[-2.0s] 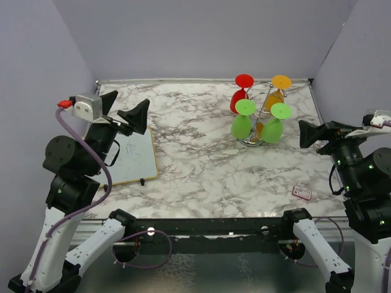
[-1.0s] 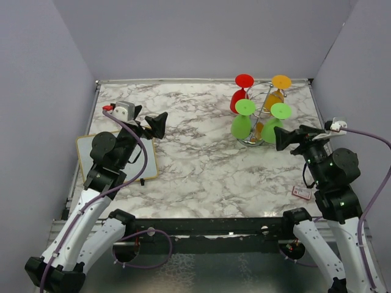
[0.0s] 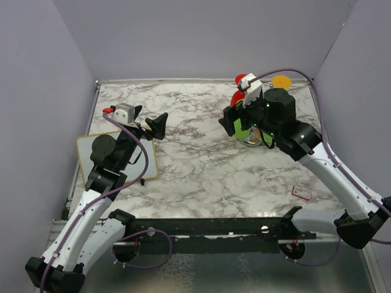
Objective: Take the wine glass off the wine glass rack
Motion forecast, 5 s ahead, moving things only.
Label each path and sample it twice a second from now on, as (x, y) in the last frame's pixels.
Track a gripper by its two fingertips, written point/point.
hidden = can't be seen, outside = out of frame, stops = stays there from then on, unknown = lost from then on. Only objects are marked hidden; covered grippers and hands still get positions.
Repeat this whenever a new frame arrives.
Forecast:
green wine glass: (242, 121) (242, 121) (242, 121) (242, 121) (242, 121) (242, 121) (242, 121) (242, 121) (242, 121) (237, 122) (225, 123)
robot's left gripper: (142, 105)/(167, 113) (141, 105)/(165, 111) (140, 105)/(165, 111) (134, 107)/(159, 110) stops
robot's right gripper: (220, 120)/(240, 105) (229, 126)/(247, 108) (233, 119)/(245, 103) (233, 123)/(242, 109) (238, 120)/(244, 109) (240, 115)/(244, 106) (241, 112)/(244, 108) (242, 111)/(243, 109) (242, 109)/(243, 108) (243, 108)/(243, 107) (239, 112)/(240, 111)

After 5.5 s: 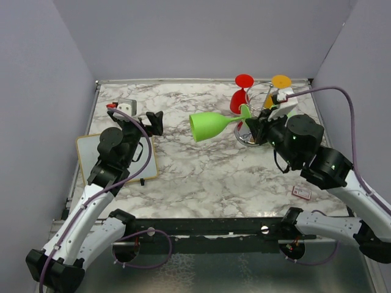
green wine glass: (214, 124) (214, 131) (208, 139) (201, 142) (195, 145) (187, 136) (171, 109) (163, 98) (159, 96) (156, 98) (152, 98)
robot's left gripper: (136, 109)/(162, 111) (142, 121)/(164, 121) (175, 136)/(186, 140) (180, 144)/(185, 145) (180, 147)/(180, 147) (173, 137)/(173, 137) (155, 108)/(155, 108) (147, 95)/(147, 94) (146, 96)/(147, 96) (144, 98)/(146, 97) (139, 96)/(149, 94)
robot's right gripper: (246, 119)/(247, 119) (248, 139)/(249, 139) (235, 143)/(235, 143) (229, 145)/(230, 145) (222, 148)/(224, 148) (222, 149)/(235, 147) (228, 150)/(244, 147) (228, 152)/(246, 148) stops

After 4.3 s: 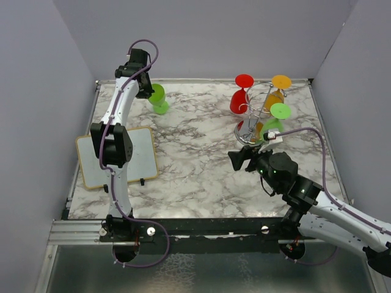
robot's left gripper: (145, 98)/(146, 97) (142, 98)/(147, 97) (132, 86)/(146, 84) (142, 98)/(158, 96) (145, 105)/(160, 105) stops
robot's right gripper: (230, 151)/(248, 148) (231, 152)/(248, 148) (231, 151)/(250, 147) (243, 138)/(265, 132) (249, 118)/(274, 111) (231, 106)/(254, 94) (226, 96)/(244, 86) (227, 87)/(238, 78) (230, 86)/(239, 79) (233, 82)/(239, 77) (235, 81)/(240, 77)

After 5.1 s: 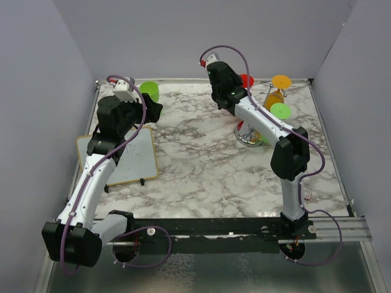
red wine glass: (241, 96) (241, 96) (241, 96) (241, 96) (241, 96) (241, 96) (241, 93) (237, 88) (221, 80) (204, 81) (204, 101)
robot's left gripper: (144, 104)/(162, 105) (144, 104)/(162, 105) (144, 104)/(162, 105) (144, 104)/(162, 105) (144, 104)/(162, 105) (144, 104)/(162, 105) (144, 104)/(162, 105) (144, 104)/(162, 105) (144, 104)/(161, 105) (126, 106)/(145, 104) (122, 106)/(142, 103)
robot's right gripper: (235, 81)/(240, 77) (237, 80)/(239, 79) (237, 80)/(238, 80) (236, 82)/(240, 79) (237, 82)/(242, 78) (239, 80)/(241, 79) (240, 76)/(241, 76) (241, 70)/(242, 69) (232, 65)/(233, 64) (219, 68)/(220, 67) (226, 92)/(226, 92)

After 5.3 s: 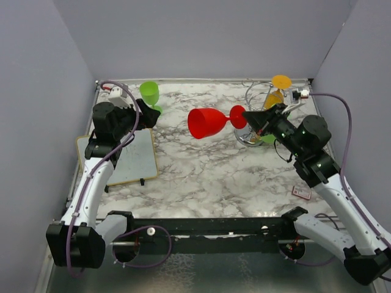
red wine glass: (212, 121) (215, 140) (215, 142) (214, 146) (214, 150) (213, 150) (203, 136) (188, 117) (177, 107) (174, 104) (171, 102)
robot's left gripper: (142, 112)/(159, 111) (162, 133)/(171, 133) (189, 149)/(196, 149) (193, 149)/(201, 147) (196, 149)/(201, 148) (199, 152)/(200, 152) (190, 136)/(191, 136) (172, 113)/(172, 113) (166, 105)/(167, 105) (161, 101)/(161, 101) (161, 101)/(162, 101)
robot's right gripper: (244, 112)/(244, 112) (243, 142)/(243, 142) (239, 142)/(240, 142) (238, 148)/(238, 148) (239, 147)/(239, 147) (238, 147)/(238, 147) (236, 148)/(247, 148) (241, 140)/(256, 138) (246, 142)/(263, 142) stops

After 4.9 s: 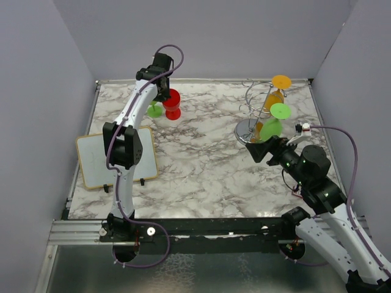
robot's left gripper: (161, 101)/(162, 101) (158, 97)/(165, 97) (155, 89)/(168, 90) (164, 111)/(178, 113) (167, 115)/(180, 120) (169, 115)/(182, 120) stops
robot's right gripper: (248, 143)/(264, 143) (249, 143)/(265, 144) (250, 145)/(267, 143) (256, 119)/(279, 116) (273, 83)/(300, 86) (305, 100)/(319, 115) (288, 113)/(295, 126) (287, 113)/(289, 122) (288, 113)/(288, 119) stops

